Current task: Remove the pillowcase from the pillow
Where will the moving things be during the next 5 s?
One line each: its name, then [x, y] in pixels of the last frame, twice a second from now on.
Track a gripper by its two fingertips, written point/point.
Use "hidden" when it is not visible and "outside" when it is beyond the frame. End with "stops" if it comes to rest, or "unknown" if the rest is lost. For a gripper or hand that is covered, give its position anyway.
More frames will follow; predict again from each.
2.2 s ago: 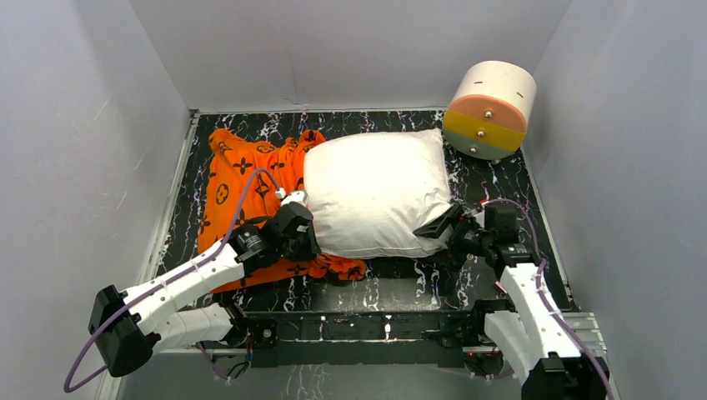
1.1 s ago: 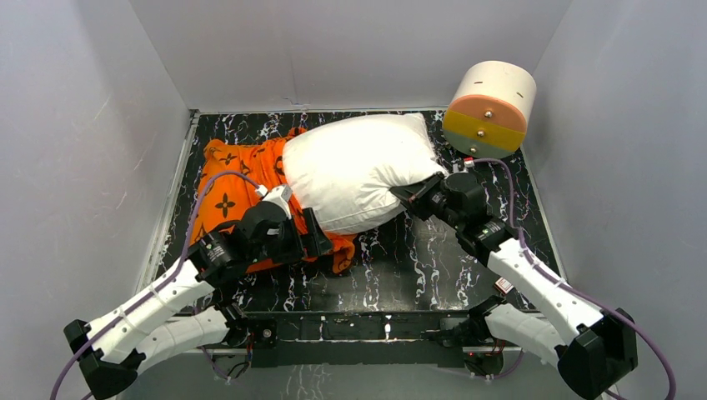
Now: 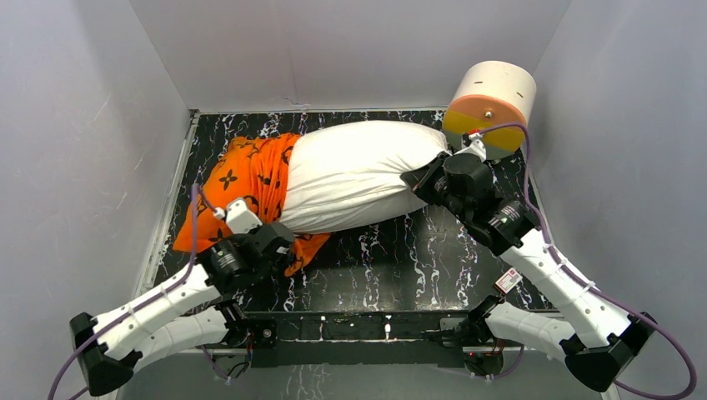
white pillow: [348, 181] [364, 193] [371, 209] [370, 208] [373, 208] [378, 210] [383, 218] [388, 226] [385, 226] [366, 224] [352, 214]
orange patterned pillowcase: [247, 202] [263, 204] [274, 230] [274, 230] [276, 228] [277, 228] [278, 230] [279, 232] [278, 233] [262, 242] [250, 239]
robot's left gripper: [271, 241]/[274, 239] [246, 242]/[276, 233] [283, 223]/[319, 228] [260, 233]/[268, 231] [253, 240]/[277, 236] [264, 242]/[293, 240] [259, 202]/[296, 199] [311, 153]/[342, 155] [322, 170]/[324, 171] [245, 175]/[247, 174] [251, 165]/[253, 164]
robot's right gripper: [407, 174]/[407, 174] [427, 203]/[427, 203] [428, 237]/[428, 237] [433, 234]/[433, 234] [435, 207]/[447, 215] [355, 163]/[378, 166] [371, 212]/[377, 212] [376, 218]/[381, 218] [381, 219]/[381, 219] [379, 225]/[379, 225] [362, 197]/[385, 200]

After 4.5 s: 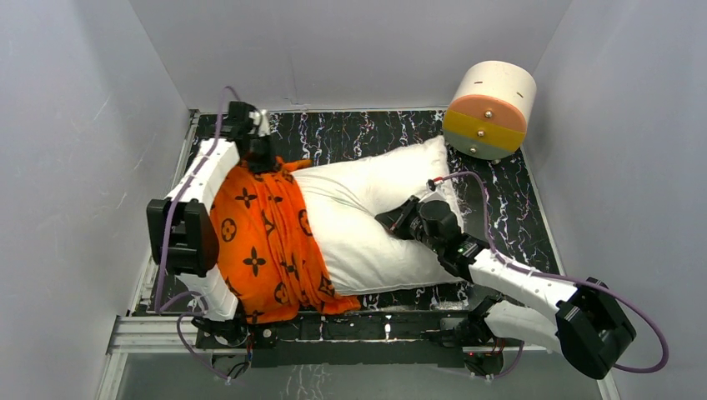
white pillow: [367, 224] [353, 215] [345, 209] [348, 210] [348, 207] [349, 204] [349, 200] stops
orange patterned pillowcase: [263, 242] [251, 239] [244, 238] [247, 238] [248, 231] [248, 225] [248, 218] [249, 214] stops
robot's left gripper: [275, 172]/[277, 172] [248, 167]/[251, 166] [259, 159]/[262, 158] [253, 165]/[256, 164] [238, 169]/[240, 167] [265, 151]/[267, 150] [256, 122]/[285, 115] [235, 182]/[268, 174] [265, 249]/[291, 237] [284, 254]/[292, 251] [286, 249]/[288, 249]
robot's right gripper: [380, 220]/[380, 220] [377, 223]/[383, 224] [333, 153]/[365, 153] [354, 175]/[354, 175] [359, 173]/[359, 173] [378, 167]/[398, 168] [341, 210]/[363, 202] [341, 207]/[366, 209] [342, 201]/[367, 206] [350, 194]/[376, 200] [417, 212]/[444, 228]

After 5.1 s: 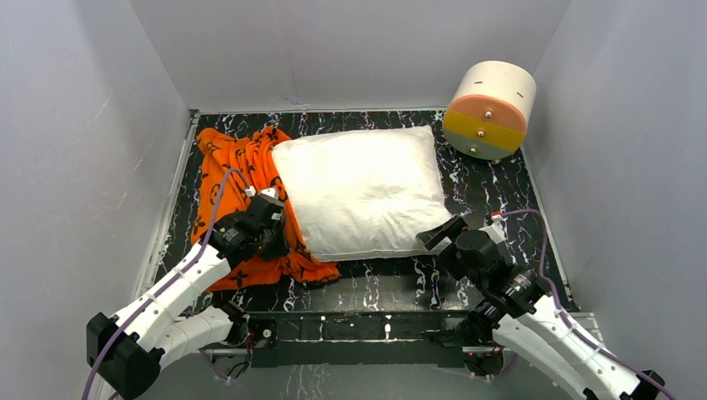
white pillow: [348, 196] [349, 190] [358, 190] [370, 194] [372, 197] [372, 197] [371, 196] [392, 199] [405, 201] [405, 201] [400, 202]
orange patterned pillowcase: [250, 212] [253, 211] [263, 209] [273, 208] [273, 210] [274, 209] [274, 208] [294, 211] [307, 214] [308, 214] [304, 220]
robot's left gripper: [286, 249]/[288, 249] [287, 248]/[290, 248] [277, 241]/[280, 240] [279, 239]/[311, 234] [292, 266]/[320, 260] [305, 266]/[329, 255] [310, 261]/[311, 261] [274, 249]/[275, 248] [258, 246]/[294, 242] [272, 244]/[274, 244] [228, 220]/[230, 220]
robot's right gripper: [420, 235]/[438, 255] [415, 226]/[415, 226] [452, 216]/[452, 216] [448, 227]/[448, 227] [444, 227]/[444, 227] [440, 228]/[440, 228] [451, 223]/[451, 223] [479, 217]/[479, 217] stops

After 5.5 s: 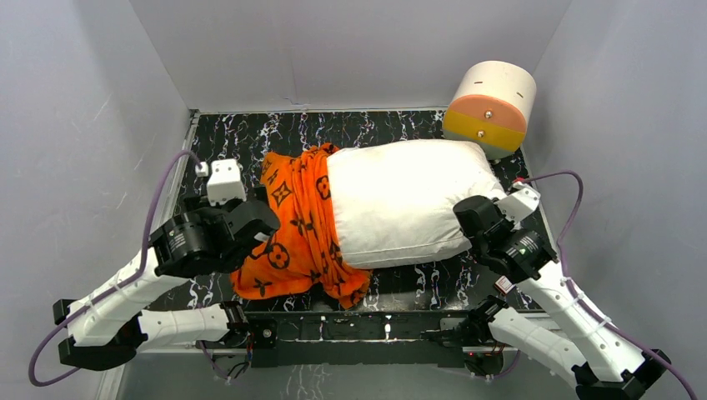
white pillow: [394, 204] [384, 201] [375, 195] [371, 188] [370, 191] [371, 192] [373, 195] [373, 193] [374, 191] [377, 193] [380, 197]
orange patterned pillowcase: [297, 229] [286, 227] [278, 216] [274, 191] [270, 188] [270, 188] [271, 189] [271, 189] [271, 180] [277, 182] [287, 189]
robot's left gripper: [216, 213]/[260, 207] [301, 231]/[338, 239] [301, 252]/[332, 255] [280, 221]/[314, 223] [275, 227]/[309, 226] [268, 229]/[303, 223] [265, 259]/[296, 247] [291, 257]/[318, 247] [279, 225]/[281, 224] [250, 219]/[253, 218] [247, 223]/[283, 218]
robot's right gripper: [475, 219]/[475, 219] [453, 210]/[453, 210] [435, 205]/[455, 213] [384, 228]/[406, 224] [364, 226]/[374, 203] [350, 242]/[367, 215] [351, 228]/[360, 208] [352, 209]/[352, 209] [361, 202]/[361, 202] [371, 213]/[371, 213] [373, 218]/[373, 218]

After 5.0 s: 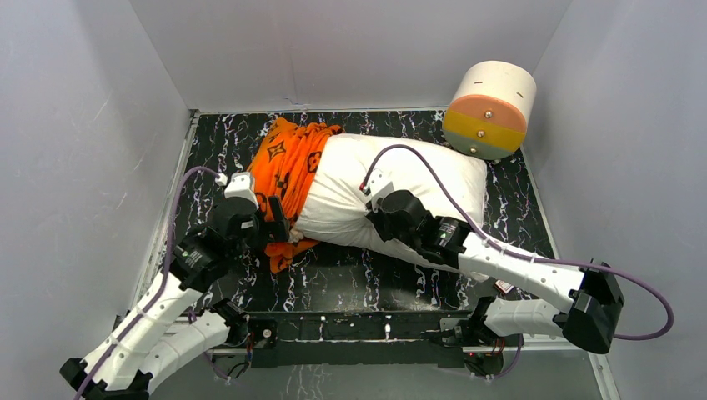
white pillow: [380, 197] [382, 197] [380, 197] [380, 202] [381, 210] [386, 220] [383, 223] [380, 223] [379, 222] [397, 218] [412, 216]
orange patterned pillowcase: [287, 189] [282, 196] [277, 196] [276, 197] [277, 202] [278, 211] [276, 220] [273, 226] [272, 231] [288, 227] [302, 224]
robot's left gripper: [252, 225]/[287, 221] [255, 212]/[292, 210] [254, 206]/[256, 206] [250, 207]/[252, 207] [273, 227]/[275, 227] [247, 200]/[281, 196] [278, 161]/[308, 157] [263, 162]/[264, 162] [221, 176]/[252, 163] [228, 216]/[253, 194] [257, 234]/[273, 211]
robot's right gripper: [374, 216]/[374, 216] [376, 219]/[376, 219] [377, 220]/[377, 220] [372, 229]/[379, 223] [330, 160]/[361, 150] [348, 214]/[355, 212] [341, 224]/[347, 222] [347, 222]/[352, 222] [351, 213]/[355, 213] [382, 198]/[387, 199] [398, 196]/[404, 197]

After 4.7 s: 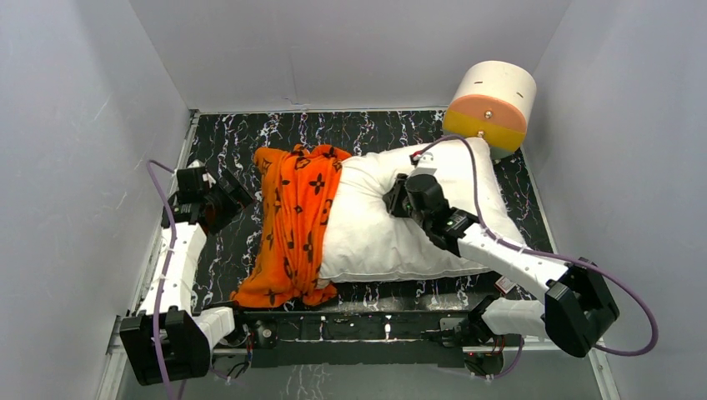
robot's left gripper: [230, 219]/[254, 197] [259, 235]/[275, 212] [286, 219]/[287, 213] [250, 194]/[257, 187] [277, 229]/[287, 209] [288, 207]/[288, 206] [259, 189]/[260, 188] [201, 209]/[202, 208] [191, 207]/[193, 205] [240, 217]/[257, 196] [283, 229]/[289, 211]

